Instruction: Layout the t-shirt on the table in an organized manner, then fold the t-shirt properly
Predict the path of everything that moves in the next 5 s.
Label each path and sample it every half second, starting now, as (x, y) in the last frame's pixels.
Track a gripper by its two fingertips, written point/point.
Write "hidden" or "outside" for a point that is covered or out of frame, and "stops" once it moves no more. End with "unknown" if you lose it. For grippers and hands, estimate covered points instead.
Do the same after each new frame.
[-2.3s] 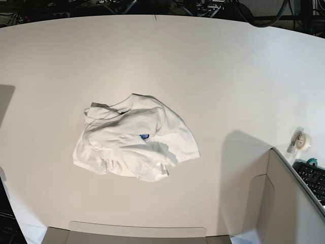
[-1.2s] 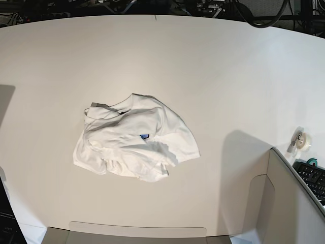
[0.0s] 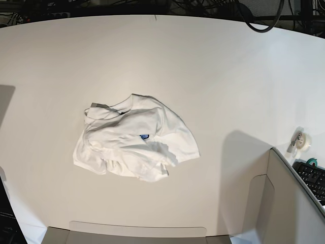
robot's left gripper: outside outside (216, 5)/(216, 5) (203, 34)/(197, 30) (196, 63)/(190, 60) (194, 76)/(188, 74) (194, 77)/(188, 74) (194, 71)/(188, 69) (194, 70)/(188, 67) (193, 70)/(188, 68) (194, 67)/(188, 65)
robot's right gripper: outside outside (69, 15)/(69, 15) (64, 60)/(64, 60) (62, 117)/(54, 118) (79, 118)/(74, 122) (54, 105)/(46, 104) (65, 106)/(65, 101) (73, 120)/(73, 107) (87, 130)/(86, 117) (88, 123)/(87, 107)

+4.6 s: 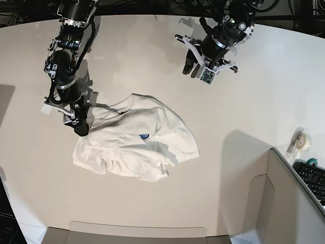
white printed t-shirt: (136, 139) (136, 139) (136, 139) (137, 139) (137, 139) (137, 139) (138, 139) (138, 139) (137, 140) (139, 143) (138, 145)
robot's left gripper: (193, 71)/(188, 68) (194, 67)/(188, 64) (195, 68)/(189, 65) (194, 70)/(188, 68) (194, 70)/(188, 68) (194, 70)/(188, 68) (194, 70)/(188, 67) (194, 69)/(188, 66) (195, 68)/(189, 65) (195, 67)/(189, 64) (180, 84)/(168, 80)
robot's right gripper: (91, 129)/(90, 115) (88, 123)/(87, 106) (87, 118)/(86, 101) (95, 133)/(93, 116) (101, 130)/(100, 113) (95, 134)/(94, 117) (98, 126)/(97, 109) (99, 132)/(97, 119) (92, 137)/(92, 135) (122, 169)/(121, 168) (126, 188)/(125, 187)

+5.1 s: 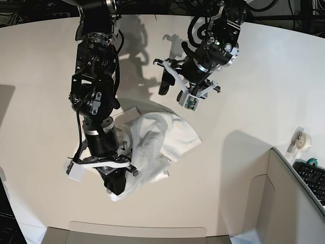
white printed t-shirt: (138, 145) (137, 147) (136, 147) (133, 148) (132, 148) (137, 149) (142, 150) (145, 150) (146, 151) stops
robot's left gripper: (178, 93)/(163, 88) (161, 106)/(146, 101) (160, 103)/(147, 94) (160, 111)/(149, 102) (162, 114)/(149, 106) (171, 102)/(159, 96) (175, 107)/(162, 102) (178, 113)/(166, 108) (180, 125)/(167, 120) (183, 130)/(171, 125) (200, 135)/(187, 131)
robot's right gripper: (126, 188)/(125, 187) (128, 193)/(126, 192) (118, 194)/(116, 193) (111, 196)/(109, 195) (105, 195)/(103, 194) (131, 199)/(129, 199) (169, 198)/(166, 198) (165, 203)/(162, 203) (169, 206)/(166, 206) (175, 204)/(172, 204) (175, 200)/(172, 200)

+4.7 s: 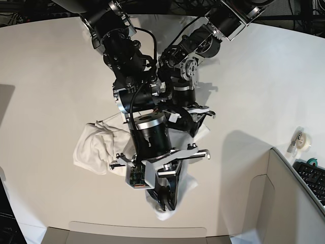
white printed t-shirt: (147, 151) (148, 150) (148, 149) (148, 149) (146, 152) (153, 156) (174, 161) (209, 172) (238, 184) (251, 182) (216, 162)
robot's left gripper: (193, 133)/(181, 129) (199, 136)/(186, 133) (209, 141)/(196, 139) (207, 137)/(197, 136) (204, 139)/(203, 139) (236, 153)/(235, 154) (252, 162)/(251, 162) (301, 190)/(300, 190) outside outside (292, 186)/(291, 186)
robot's right gripper: (175, 201)/(172, 201) (175, 198)/(172, 199) (171, 195)/(168, 195) (168, 191)/(165, 191) (154, 188)/(151, 188) (136, 213)/(133, 213) (156, 220)/(153, 220) outside outside outside (143, 231)/(141, 231)

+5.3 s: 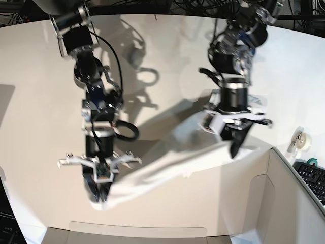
white printed t-shirt: (189, 149) (180, 135) (198, 172) (228, 180) (252, 187) (254, 185) (256, 184) (262, 185) (250, 191) (240, 171) (241, 183)
robot's left gripper: (237, 154)/(236, 154) (204, 117)/(203, 117) (264, 169)/(263, 169) outside outside outside outside outside outside outside outside
robot's right gripper: (101, 196)/(99, 196) (96, 158)/(94, 158) (147, 226)/(144, 226) outside outside outside outside outside outside (179, 199)/(176, 199) outside

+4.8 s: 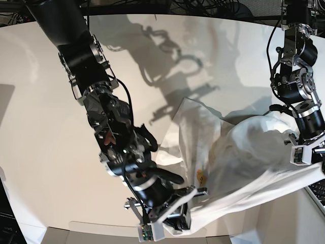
white printed t-shirt: (236, 166) (249, 208) (229, 172) (211, 147) (225, 173) (238, 198) (233, 205) (201, 184) (169, 163) (147, 148) (140, 145)
robot's left gripper: outside outside (309, 167)/(309, 167) (288, 151)/(287, 151) (316, 200)/(315, 200) outside outside/(324, 202) (231, 151)/(231, 151) (174, 119)/(173, 119) (138, 90)/(138, 90) (120, 80)/(119, 79)
robot's right gripper: (186, 218)/(184, 218) outside (180, 216)/(178, 216) (181, 204)/(179, 205) outside outside (160, 241)/(158, 241) (107, 170)/(105, 170) (57, 181)/(55, 181) (43, 163)/(42, 163) (24, 157)/(22, 156)

